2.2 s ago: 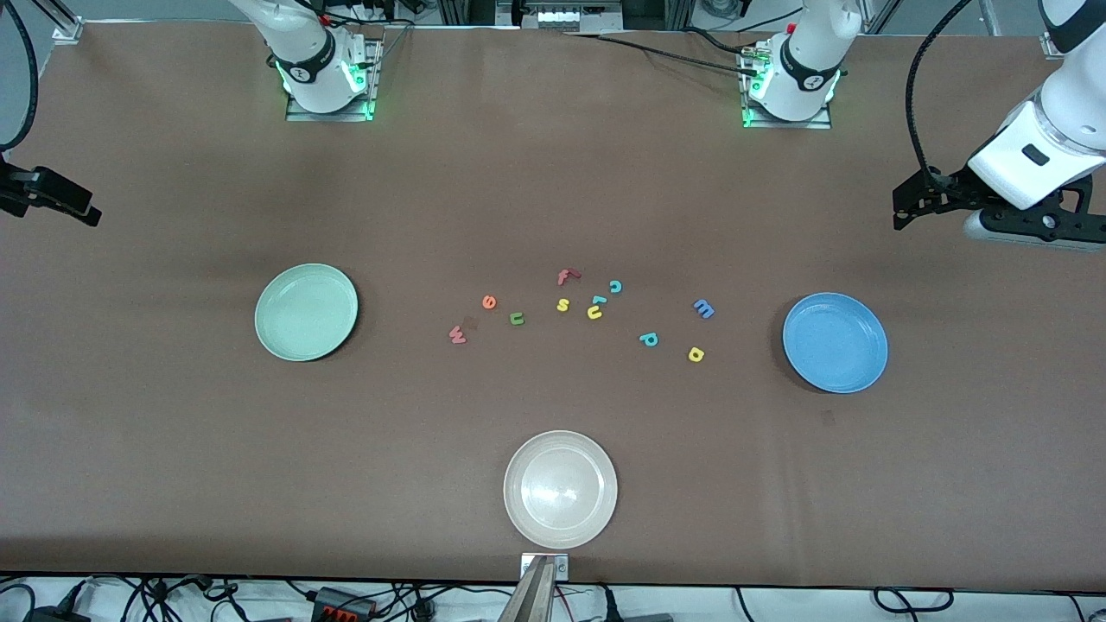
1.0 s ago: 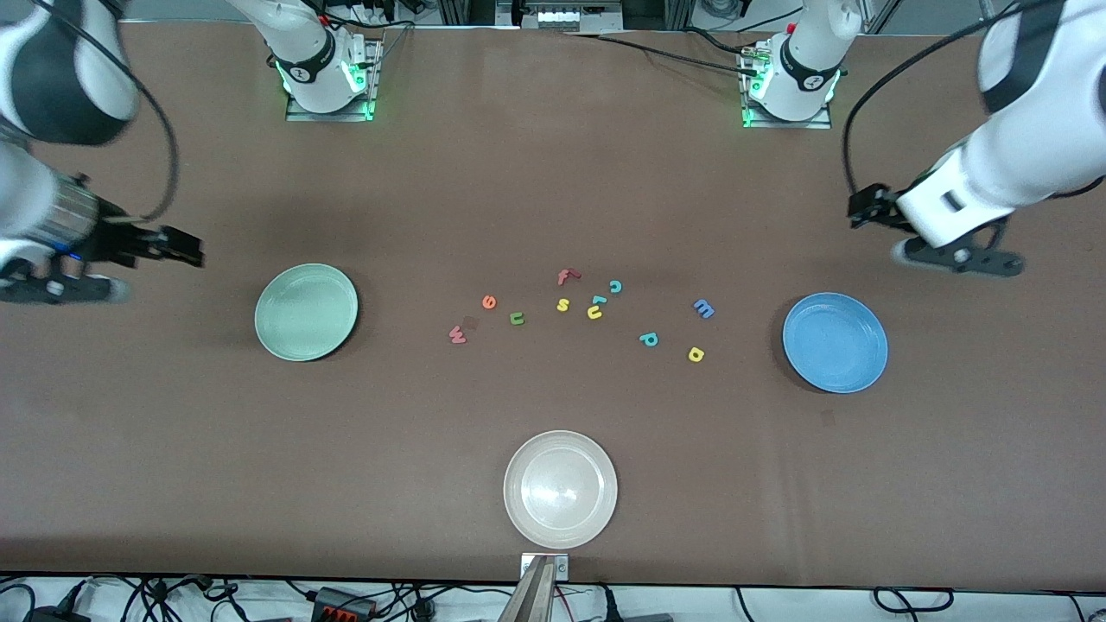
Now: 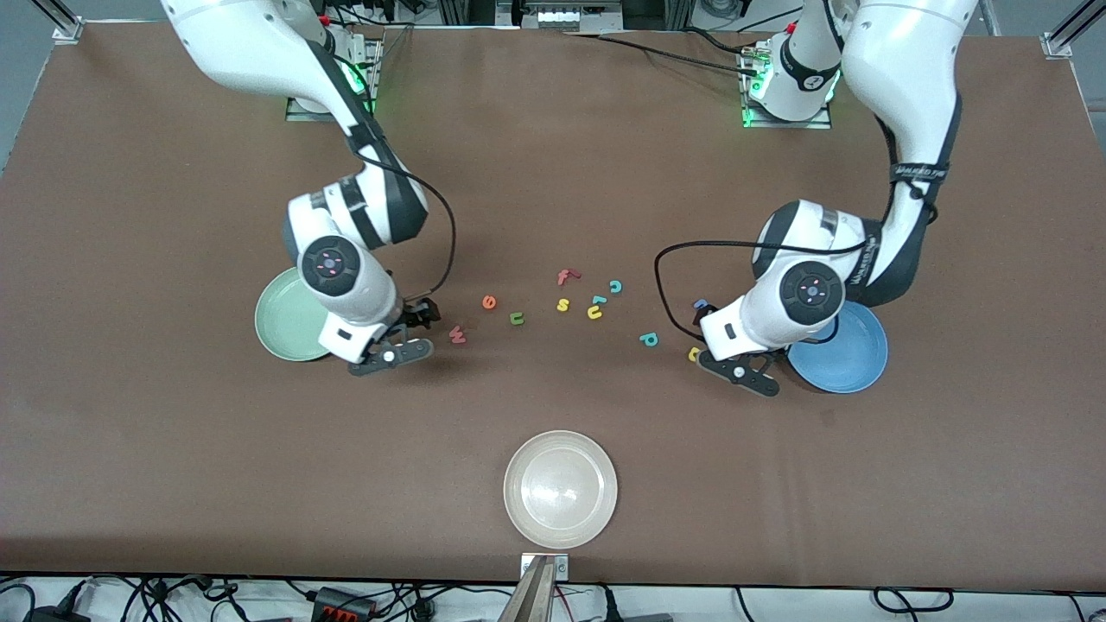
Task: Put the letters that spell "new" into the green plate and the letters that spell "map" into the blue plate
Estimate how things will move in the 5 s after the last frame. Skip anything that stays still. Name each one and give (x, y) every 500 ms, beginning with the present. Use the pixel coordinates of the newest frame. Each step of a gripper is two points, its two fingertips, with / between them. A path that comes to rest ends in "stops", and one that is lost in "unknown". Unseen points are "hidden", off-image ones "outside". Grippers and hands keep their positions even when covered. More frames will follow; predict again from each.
yellow letter a: (696, 354) hidden hidden hidden hidden hidden hidden hidden hidden hidden (817, 337)
robot's left gripper: (707, 330)/(753, 351) (685, 345)/(727, 365) (676, 347)/(709, 364) (688, 355)/(700, 362) (709, 351)/(722, 357) (811, 346)/(825, 351) (814, 338)/(827, 343) (802, 334)/(830, 345) (762, 324)/(810, 338) (703, 313)/(748, 301) (680, 316)/(716, 297)
robot's right gripper: (379, 339)/(426, 325) (419, 352)/(459, 340) (441, 344)/(474, 335) (446, 342)/(478, 333) (445, 341)/(476, 334) (454, 340)/(468, 337) (435, 337)/(448, 335) (332, 322)/(345, 321) (317, 308)/(330, 306) (310, 308)/(325, 306) (280, 318)/(328, 311)

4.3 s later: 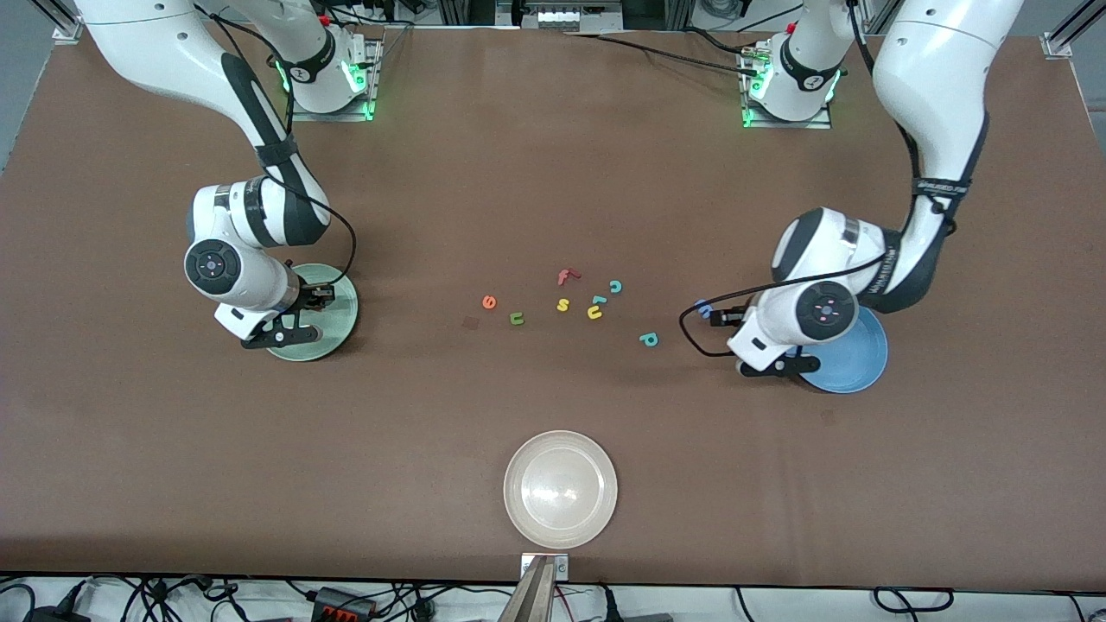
robot's left gripper: (722, 318)/(769, 314) (684, 317)/(722, 298) (687, 313)/(706, 303) (692, 311)/(703, 306) (729, 312)/(741, 308) (788, 322)/(802, 320) (796, 333)/(810, 332) (793, 339)/(814, 338) (784, 345)/(832, 345) (760, 340)/(811, 344) (715, 326)/(765, 337)
robot's right gripper: (311, 307)/(324, 305) (290, 316)/(327, 312) (334, 311)/(382, 301) (421, 310)/(464, 290) (456, 306)/(494, 283) (472, 304)/(498, 287) (478, 308)/(500, 294) (480, 309)/(499, 297) stops

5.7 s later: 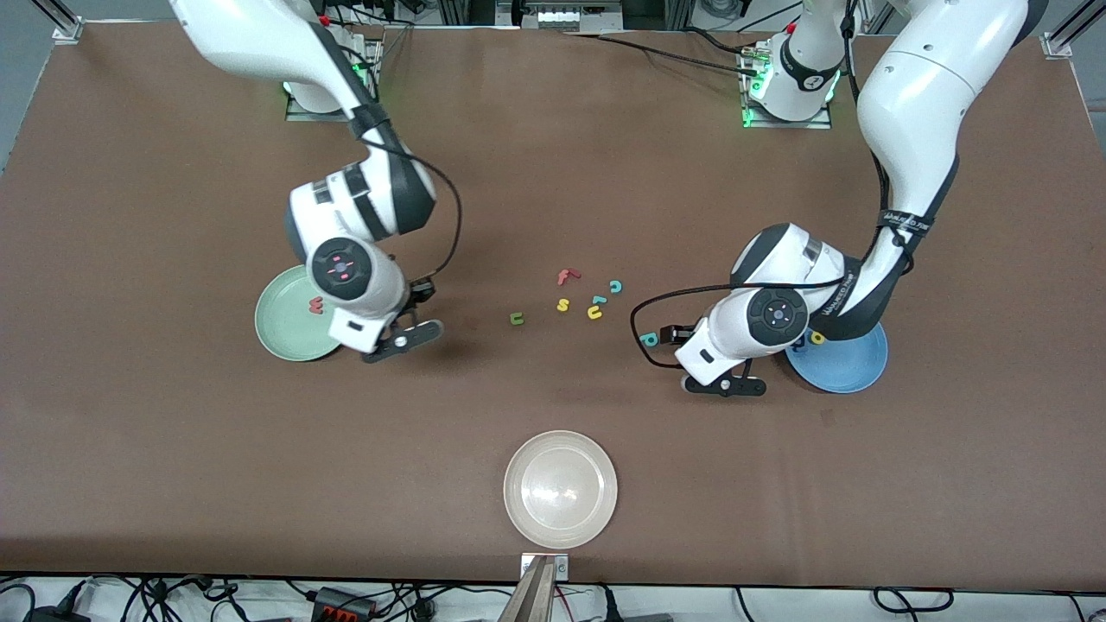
robot's left gripper: (671, 339)/(719, 342) (651, 326)/(693, 348) (640, 316)/(669, 352) (634, 320)/(654, 355) (641, 335)/(648, 349) (656, 333)/(663, 347) (737, 349)/(749, 361) (834, 345)/(849, 355) (835, 333)/(849, 341) (827, 330)/(858, 347) (827, 329)/(873, 351)
robot's right gripper: (397, 311)/(411, 305) (325, 316)/(339, 312) (294, 309)/(308, 307) (286, 312)/(299, 310) (263, 321)/(300, 315) (331, 332)/(379, 318) (422, 333)/(464, 322) (476, 324)/(516, 318) (496, 316)/(531, 313) stops

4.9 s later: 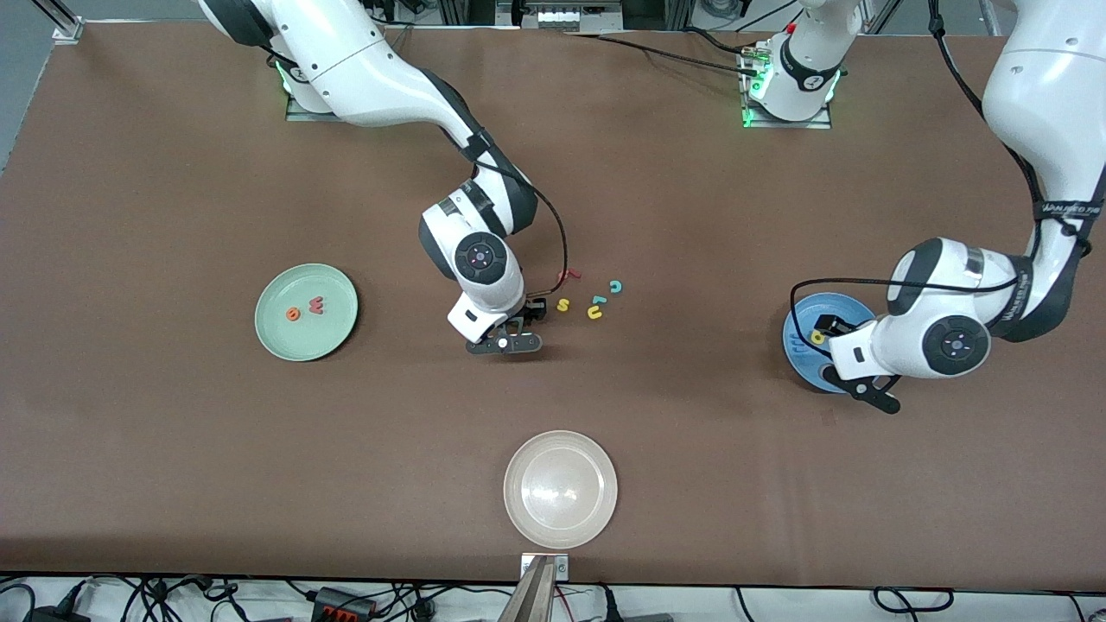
robot's left gripper: (826, 331)/(870, 354) (848, 311)/(901, 335) (868, 298)/(929, 318) (905, 275)/(973, 285) (892, 250)/(958, 243) (897, 240)/(966, 242) stops
robot's right gripper: (500, 323)/(529, 320) (504, 323)/(525, 322) (509, 323)/(521, 323) (492, 329)/(505, 328) (350, 329)/(364, 327) (310, 300)/(323, 298) (327, 309)/(340, 306) (300, 310)/(344, 304) (214, 277)/(273, 273) (90, 279)/(155, 284) (27, 256)/(96, 258)

